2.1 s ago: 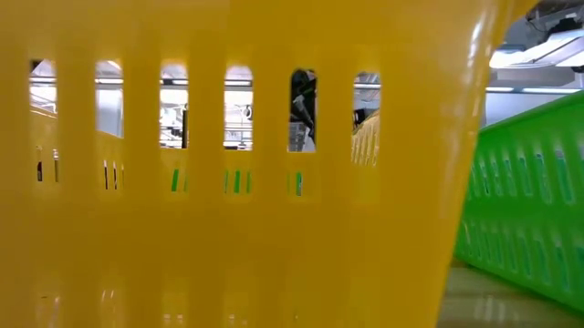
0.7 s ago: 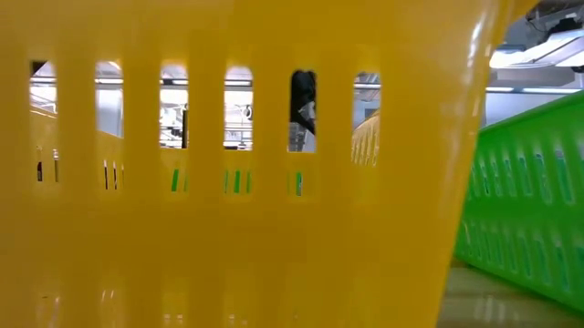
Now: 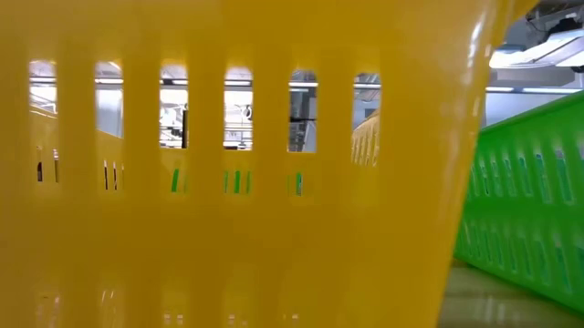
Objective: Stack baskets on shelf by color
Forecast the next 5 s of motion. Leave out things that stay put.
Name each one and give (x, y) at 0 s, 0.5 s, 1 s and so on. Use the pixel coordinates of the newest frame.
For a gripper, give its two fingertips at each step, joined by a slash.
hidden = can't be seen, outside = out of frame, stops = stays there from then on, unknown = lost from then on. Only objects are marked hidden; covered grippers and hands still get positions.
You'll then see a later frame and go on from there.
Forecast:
right gripper: outside outside outside outside outside (500, 55)/(509, 58) (406, 69)/(424, 71) (333, 94)/(359, 96) (320, 111)/(349, 116) (313, 110)/(340, 112) (325, 118)/(348, 119)

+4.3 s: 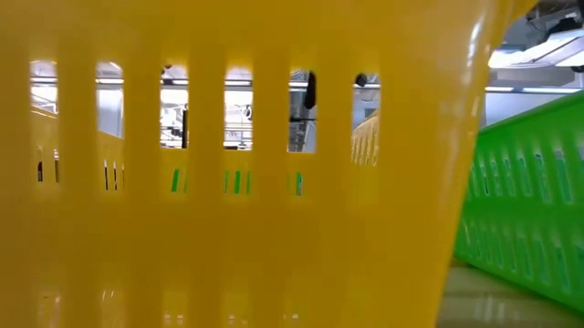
right gripper: (308, 108)/(338, 109) (321, 115)/(345, 116) (333, 123)/(353, 123) (339, 128)/(357, 128) outside outside outside outside (561, 172)/(579, 172) (537, 142)/(548, 142) outside

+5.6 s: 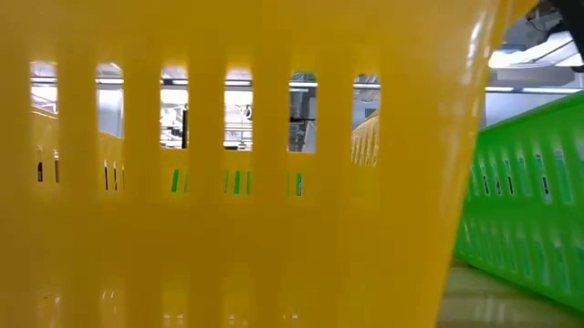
green slotted basket: (297, 53) (269, 107) (271, 116) (272, 134) (273, 149) (276, 152) (280, 153) (285, 158) hidden hidden hidden
right gripper: (318, 50)/(323, 51) (294, 103)/(299, 104) (296, 110)/(301, 111) (298, 128)/(303, 129) (299, 145)/(304, 146) (301, 149)/(306, 150) (303, 150)/(309, 151) (305, 153)/(315, 153) (304, 151)/(320, 151) (304, 119)/(324, 122) (321, 127)/(344, 127)

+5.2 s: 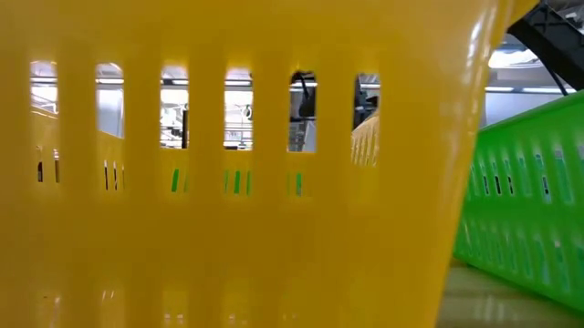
right gripper: (328, 129)/(351, 129) (342, 128)/(361, 128) (339, 126)/(358, 126) (326, 137)/(347, 137) (326, 137)/(347, 137) (327, 133)/(348, 133) (323, 127)/(345, 127) (316, 124)/(338, 124) (317, 126)/(339, 126) (322, 131)/(345, 131) (330, 133)/(351, 132)

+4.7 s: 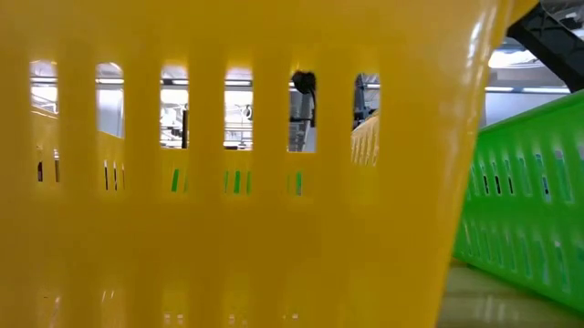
left gripper: outside outside outside outside (23, 96)/(46, 95) (18, 126)/(42, 123) (23, 135)/(49, 132) (32, 144)/(64, 141) (44, 165)/(73, 163) (50, 171)/(74, 170) (69, 177)/(82, 177)
right gripper: (325, 133)/(347, 133) (333, 133)/(354, 132) (338, 133)/(358, 131) outside outside outside outside outside outside outside outside

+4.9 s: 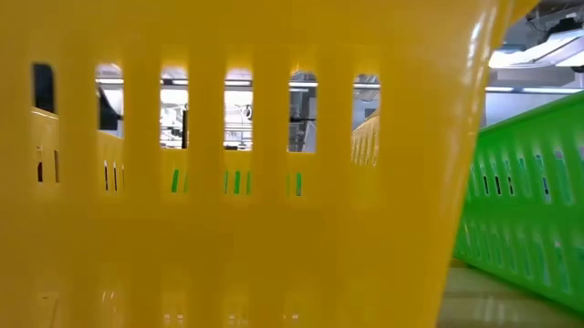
black slotted basket: (84, 184) (88, 180) (146, 86) (184, 44) hidden hidden hidden (355, 93) (355, 109) (352, 119) (351, 119)
left gripper: (66, 178)/(80, 178) (82, 176)/(89, 176) (111, 101)/(119, 101) outside outside outside outside (329, 96)/(335, 95) (327, 114)/(333, 113) (325, 122)/(330, 121) (325, 120)/(330, 119)

